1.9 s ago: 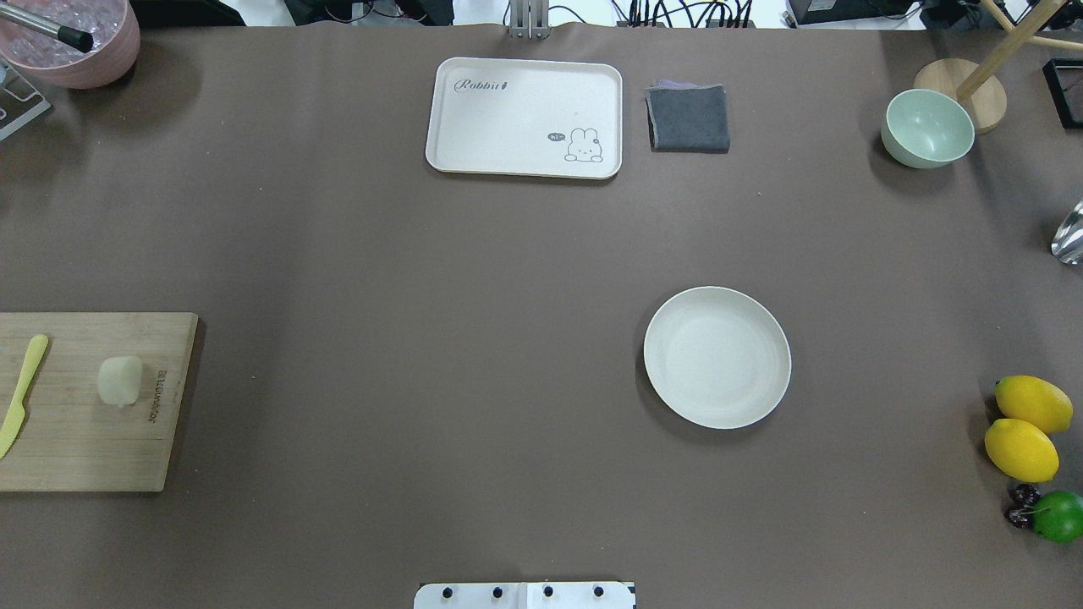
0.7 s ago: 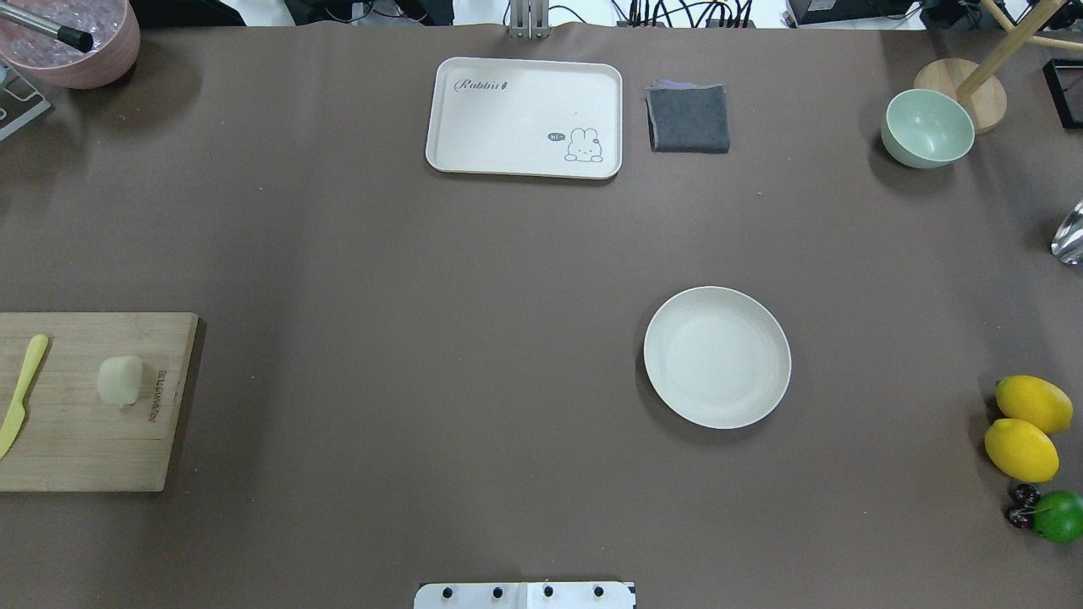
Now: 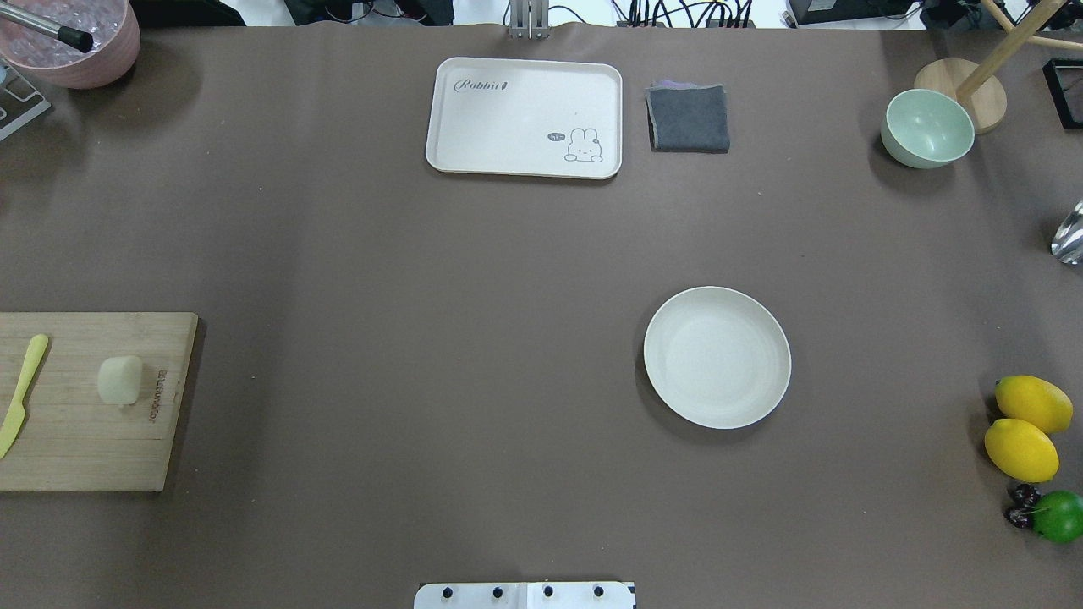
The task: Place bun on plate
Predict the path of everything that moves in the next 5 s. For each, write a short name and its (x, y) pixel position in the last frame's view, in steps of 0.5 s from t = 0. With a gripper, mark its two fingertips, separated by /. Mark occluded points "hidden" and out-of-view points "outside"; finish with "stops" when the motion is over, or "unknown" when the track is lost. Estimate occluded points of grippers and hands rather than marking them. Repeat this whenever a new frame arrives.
round white plate: (717, 357) (717, 357) (717, 357) (717, 357) (717, 357) (717, 357) (702, 357) (660, 343) (618, 340) (585, 349) (554, 358)
robot's left gripper: outside outside outside outside/(48, 280) (22, 301)/(86, 297) (31, 309)/(95, 304) (28, 322)/(93, 316) (48, 359)/(110, 354) (77, 381)/(128, 378) (100, 387)/(142, 385) (130, 383)/(138, 382)
robot's right gripper: outside outside (1034, 282)/outside (893, 307)/(951, 300) (797, 349)/(848, 343) (767, 359)/(803, 354) (765, 351)/(779, 349) (733, 328)/(735, 328) (677, 338)/(679, 338) (636, 348)/(638, 348) (625, 353)/(627, 354)

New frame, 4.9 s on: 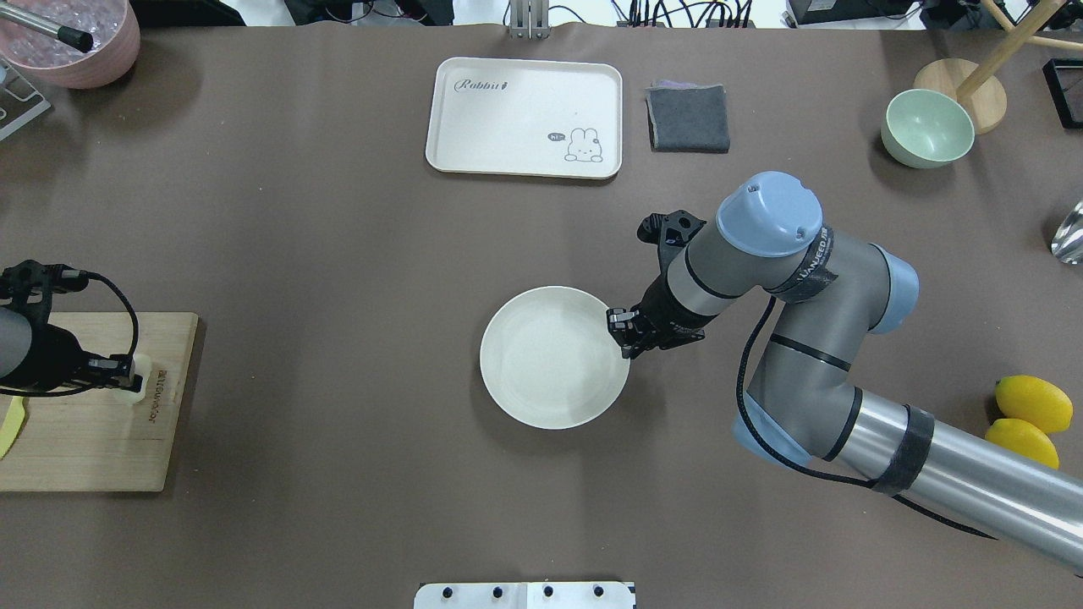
pale bun: (130, 379) (194, 346) (303, 328) (420, 338) (518, 364) (558, 375) stops
robot's left gripper: (128, 384)/(136, 383) (175, 360)/(180, 360) (294, 319)/(299, 318) (436, 351)/(442, 350) (523, 381)/(529, 381) (537, 390)/(555, 388) (516, 381)/(573, 373) (450, 329)/(517, 320) (271, 249)/(345, 253) outside/(59, 198) outside
robot's right gripper: (626, 353)/(628, 353) (615, 354)/(621, 354) (619, 327)/(670, 332) (729, 290)/(784, 297) (816, 292)/(870, 295) (843, 293)/(896, 296) (888, 279)/(939, 283) (921, 262)/(972, 267) (1005, 254)/(1057, 250) outside outside

